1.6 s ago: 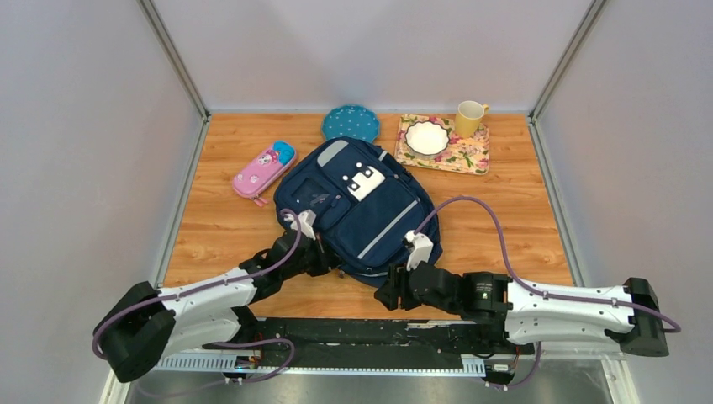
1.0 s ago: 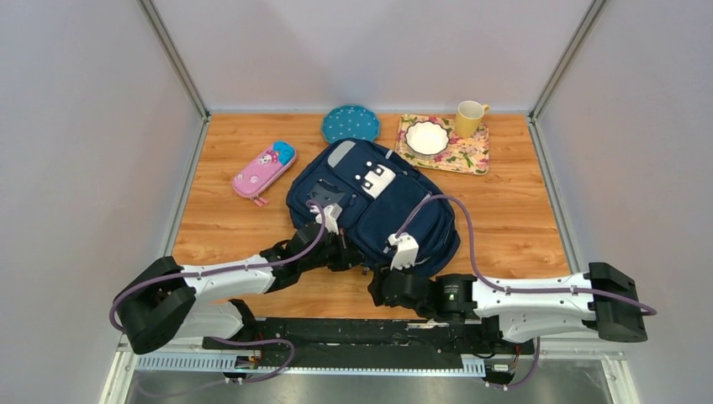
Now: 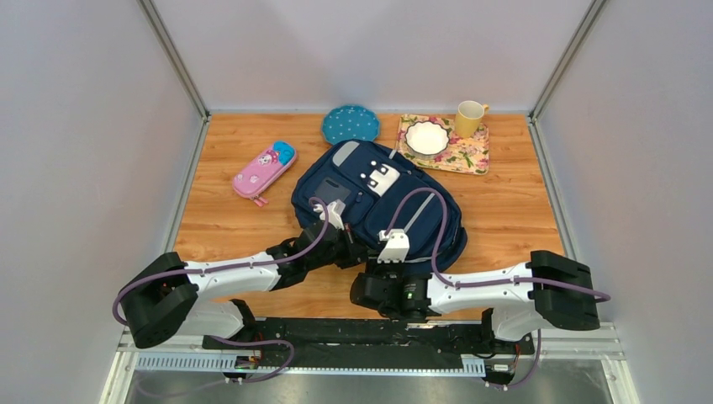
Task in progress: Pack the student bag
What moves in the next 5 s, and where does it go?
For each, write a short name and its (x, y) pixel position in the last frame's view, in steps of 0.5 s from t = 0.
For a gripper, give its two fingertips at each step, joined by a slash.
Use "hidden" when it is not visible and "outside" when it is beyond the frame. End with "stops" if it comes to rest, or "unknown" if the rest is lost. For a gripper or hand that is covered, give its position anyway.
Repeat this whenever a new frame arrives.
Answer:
navy blue backpack: (379, 209) (379, 209) (378, 210) (372, 215) stops
robot's left gripper: (376, 255)/(376, 255) (375, 248)/(375, 248) (368, 256)/(368, 256) (353, 259)/(353, 259) (336, 265)/(339, 265) (316, 277)/(332, 273) (323, 280)/(337, 274) (339, 285)/(349, 280) (349, 282)/(350, 282) stops
robot's right gripper: (369, 262)/(382, 262) (376, 257)/(377, 257) (377, 275)/(378, 275) (388, 282)/(389, 281) (386, 290)/(387, 290) (382, 294)/(383, 293) (381, 294)/(382, 293) (382, 292)/(387, 290) (382, 286)/(394, 286) (381, 291)/(396, 289) (393, 288)/(397, 287)

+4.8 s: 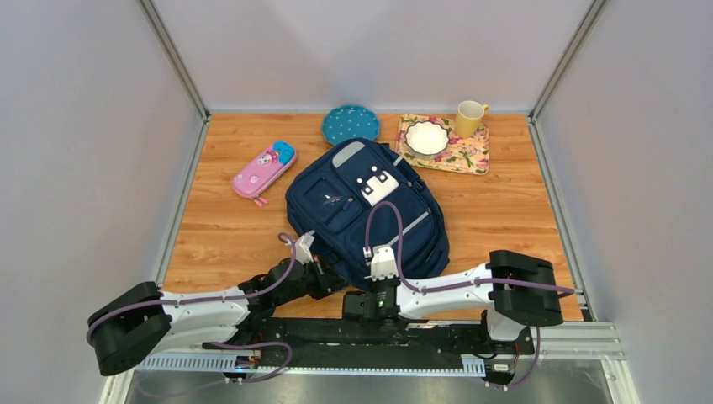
robot's left gripper: (350, 282)/(350, 282) (350, 278)/(350, 278) (348, 278)/(348, 278) (348, 277)/(348, 277) (348, 279)/(348, 279) (352, 282)/(360, 279) (363, 279)/(363, 279) (342, 273)/(342, 273) (313, 273)/(318, 272) (309, 277)/(315, 276) (326, 278)/(331, 278)
robot's right gripper: (387, 290)/(394, 289) (397, 286)/(400, 286) (396, 291)/(399, 291) (400, 288)/(401, 288) (400, 287)/(400, 287) (398, 289)/(399, 288) (401, 290)/(401, 290) (407, 288)/(407, 288) (391, 299)/(391, 299) stops

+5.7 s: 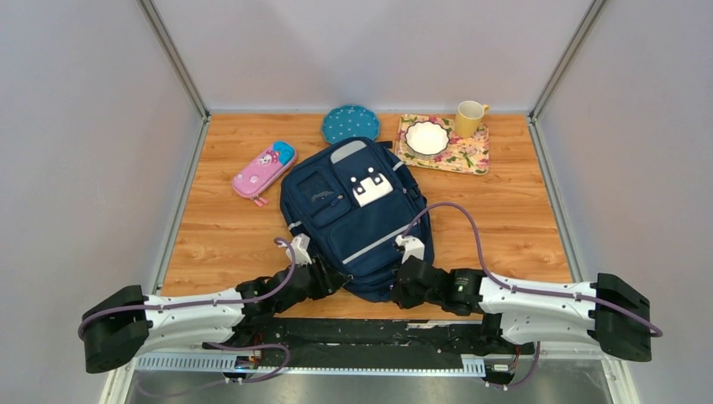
robot's left gripper: (338, 279)/(347, 276) (325, 272)/(325, 272) (299, 264)/(311, 263) (302, 246)/(321, 253) (354, 270)/(366, 292) (367, 273)/(375, 295) (373, 290)/(373, 290) (346, 290)/(346, 290) (334, 283)/(334, 283) (321, 271)/(334, 284) (360, 230)/(378, 256)

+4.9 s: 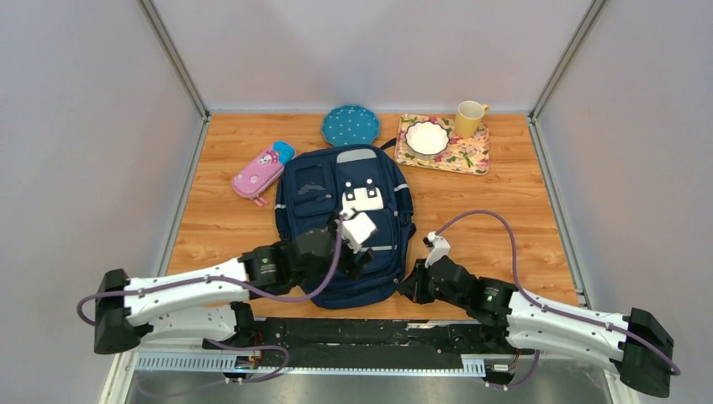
navy blue backpack: (344, 225) (344, 225) (344, 225) (345, 224) (343, 225) (338, 230) (335, 234) stops
robot's left gripper: (354, 229)/(373, 254) (360, 245)/(370, 273) (361, 249)/(369, 271) (368, 257)/(368, 257) (357, 247)/(357, 247) (342, 251)/(342, 251) (337, 253)/(337, 253) stops
robot's right gripper: (398, 289)/(399, 289) (401, 288)/(401, 288) (401, 289)/(401, 289) (402, 287)/(402, 287) (402, 281)/(402, 281) (402, 278)/(402, 278) (402, 260)/(402, 260) (399, 244)/(399, 244) (397, 237)/(397, 237) (403, 237)/(404, 237) (397, 245)/(397, 245)

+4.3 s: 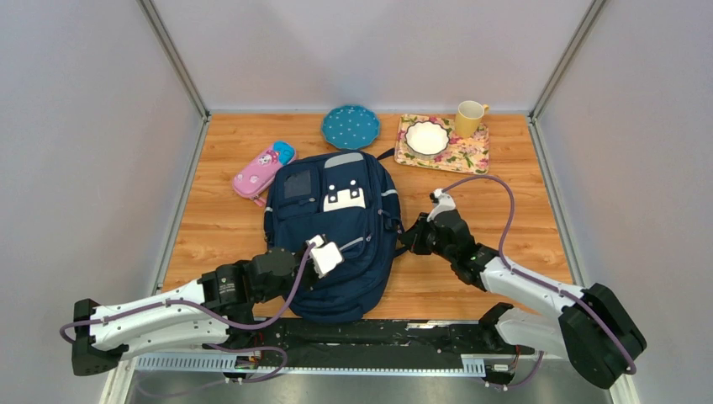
navy blue backpack: (332, 237) (332, 237) (333, 237) (333, 237) (333, 237) (333, 237) (335, 237) (345, 232) (357, 221) (368, 209) (368, 209)
robot's left gripper: (334, 256)/(334, 256) (337, 257)/(337, 257) (336, 256)/(336, 256) (335, 257)/(335, 257) (335, 257)/(335, 257) (335, 257)/(335, 257) (335, 258)/(335, 258) (359, 256)/(359, 256) (342, 226)/(342, 226) (330, 209)/(330, 209) (288, 199)/(305, 205)
robot's right gripper: (401, 236)/(401, 236) (398, 243)/(398, 243) (394, 240)/(394, 240) (396, 237)/(398, 238) (416, 220)/(427, 227) (391, 210)/(399, 219) (388, 212)/(388, 212) (427, 214)/(427, 214) (432, 245)/(432, 245) (403, 260)/(404, 260) (417, 243)/(431, 248)

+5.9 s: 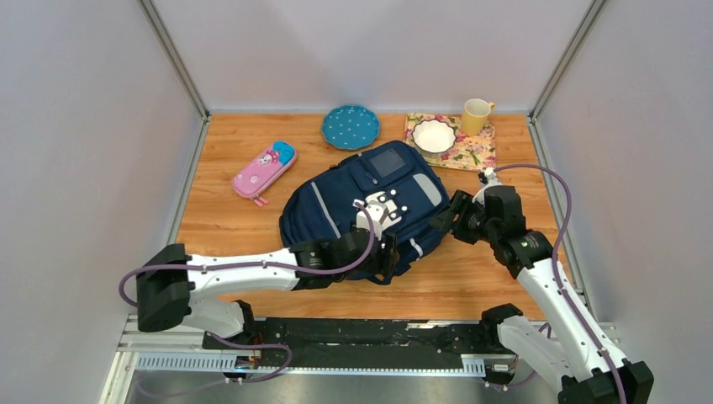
robot's left gripper: (376, 246)/(398, 255) (393, 241)/(412, 244) (384, 248)/(403, 248) (380, 250)/(396, 249) (382, 251)/(389, 250) (385, 254)/(385, 254) (379, 257)/(379, 257) (379, 259)/(379, 259) (370, 267)/(370, 267) (360, 268)/(360, 268) (341, 280)/(341, 280)
robot's right gripper: (429, 220)/(445, 226) (429, 220)/(444, 226) (431, 220)/(445, 225) (431, 220)/(446, 225) (431, 220)/(446, 225) (430, 221)/(445, 227) (421, 232)/(434, 237) (399, 245)/(410, 251) (390, 246)/(395, 251) (409, 233)/(409, 233) (419, 227)/(421, 228)

